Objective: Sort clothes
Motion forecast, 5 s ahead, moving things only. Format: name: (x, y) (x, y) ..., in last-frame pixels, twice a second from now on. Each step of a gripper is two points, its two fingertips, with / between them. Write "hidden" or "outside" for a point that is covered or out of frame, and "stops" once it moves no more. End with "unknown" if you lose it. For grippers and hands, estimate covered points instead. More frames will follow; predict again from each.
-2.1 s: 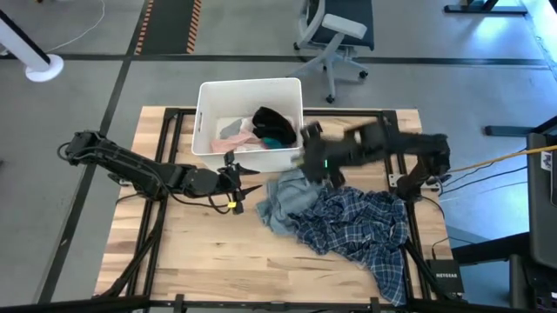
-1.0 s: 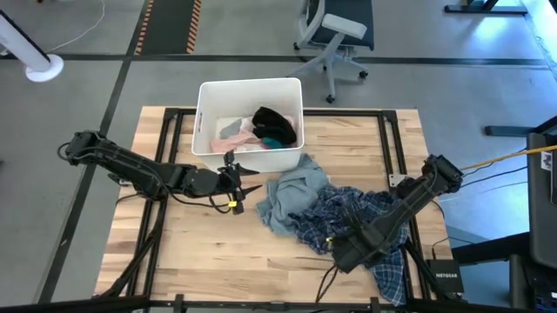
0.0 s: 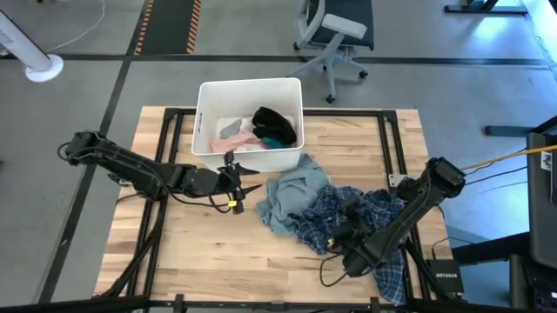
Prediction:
blue plaid garment: (360, 232) (360, 230) (360, 223) (372, 184) (368, 187) (363, 190) (359, 193) stops
robot's right gripper: (340, 210)/(337, 199) (343, 196)/(342, 194) (341, 163)/(341, 163) (375, 91)/(375, 91) (389, 64)/(389, 64) (359, 110)/(359, 110) (352, 135)/(352, 129) (359, 136)/(360, 120) (364, 156)/(364, 140) (354, 206)/(351, 191) (359, 240)/(355, 226)

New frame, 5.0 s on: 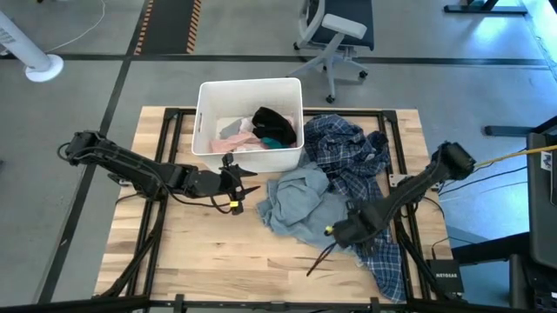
light blue garment: (307, 208) (307, 208) (307, 208) (307, 208) (302, 211) (293, 215) stops
robot's right gripper: (359, 240)/(355, 226) (377, 217)/(372, 203) (391, 225)/(386, 211) (357, 220)/(352, 206) (325, 237)/(319, 225) (295, 233)/(290, 222) (331, 249)/(323, 236) (341, 245)/(332, 235) (335, 245)/(327, 236) (322, 237)/(316, 228) (310, 221)/(308, 211)

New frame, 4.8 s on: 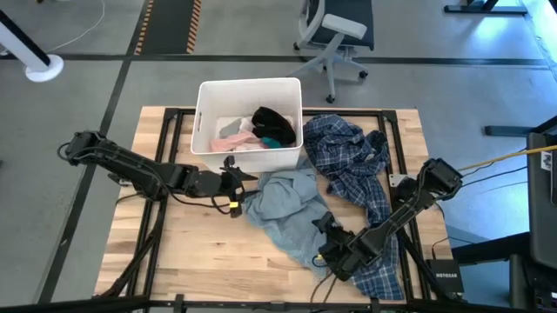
light blue garment: (293, 215) (289, 210) (285, 210) (284, 208) (284, 208) (288, 205) (292, 203) (297, 201) (300, 202) (304, 178) (303, 144)
robot's right gripper: (317, 230)/(312, 221) (303, 212)/(302, 202) (293, 213)/(290, 201) (286, 211)/(283, 200) (288, 208)/(288, 206) (295, 200)/(295, 199) (303, 188)/(303, 187) (310, 175)/(310, 174) (314, 186)/(314, 184) (328, 153)/(329, 152) (336, 99)/(336, 97)

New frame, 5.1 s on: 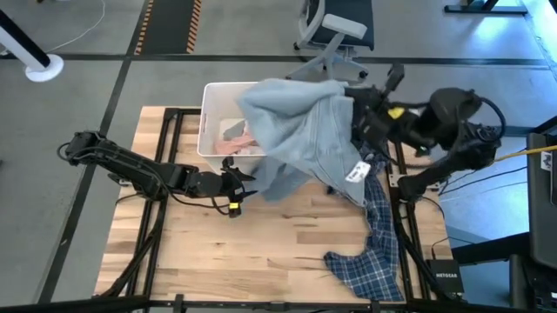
light blue garment: (303, 136) (270, 124) (271, 138) (271, 149) stops
robot's left gripper: (256, 180)/(258, 191) (256, 180)/(257, 191) (255, 180)/(257, 191) (255, 180)/(257, 191) (255, 180)/(256, 191) (255, 180)/(256, 191) (255, 180)/(256, 191) (255, 180)/(256, 191) (251, 182)/(253, 193) (243, 175)/(247, 184) (245, 177)/(248, 187)
robot's right gripper: (332, 90)/(333, 88) (281, 60)/(282, 58) (250, 79)/(250, 77) (251, 99)/(251, 96) (256, 93)/(255, 82) (273, 83)/(273, 68) (304, 146)/(298, 133) (320, 175)/(314, 163) (314, 198)/(313, 186) (302, 190)/(305, 179) (280, 192)/(283, 181)

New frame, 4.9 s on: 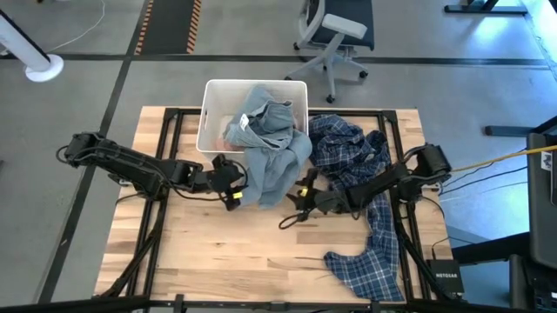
light blue garment: (269, 148) (268, 146) (267, 147) (266, 148) (265, 149) (265, 149) (265, 149) (263, 143) (262, 120) (263, 131) (260, 132)
robot's left gripper: (244, 176)/(247, 185) (250, 181)/(252, 191) (257, 186)/(258, 196) (263, 189)/(263, 200) (265, 188)/(265, 199) (262, 186)/(262, 197) (250, 180)/(251, 191) stops
robot's right gripper: (285, 193)/(288, 181) (274, 189)/(276, 178) (267, 198)/(268, 185) (264, 195)/(266, 182) (260, 191)/(262, 183) (261, 188)/(261, 185) (266, 184)/(266, 182) (266, 152)/(267, 150) (268, 102)/(269, 100) (263, 117)/(263, 116) (259, 127)/(259, 125)

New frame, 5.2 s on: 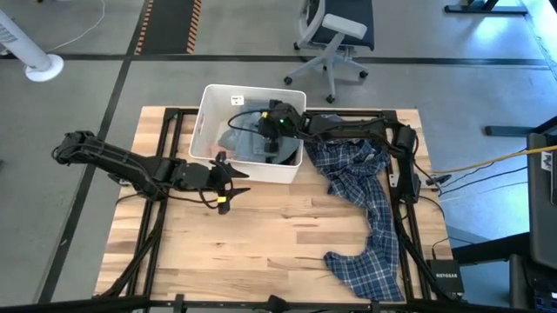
blue plaid garment: (359, 199) (359, 199) (359, 199) (359, 199) (359, 199) (359, 199) (359, 199) (358, 199) (357, 201) (354, 207) (347, 219)
robot's right gripper: (256, 127)/(257, 123) (256, 127)/(255, 115) (271, 131)/(267, 119) (299, 153)/(294, 141) (332, 165)/(330, 152) (356, 172)/(356, 160) (353, 171)/(353, 160) (351, 176)/(351, 165) (343, 178)/(343, 169) (337, 191)/(337, 190) (326, 230)/(325, 229)

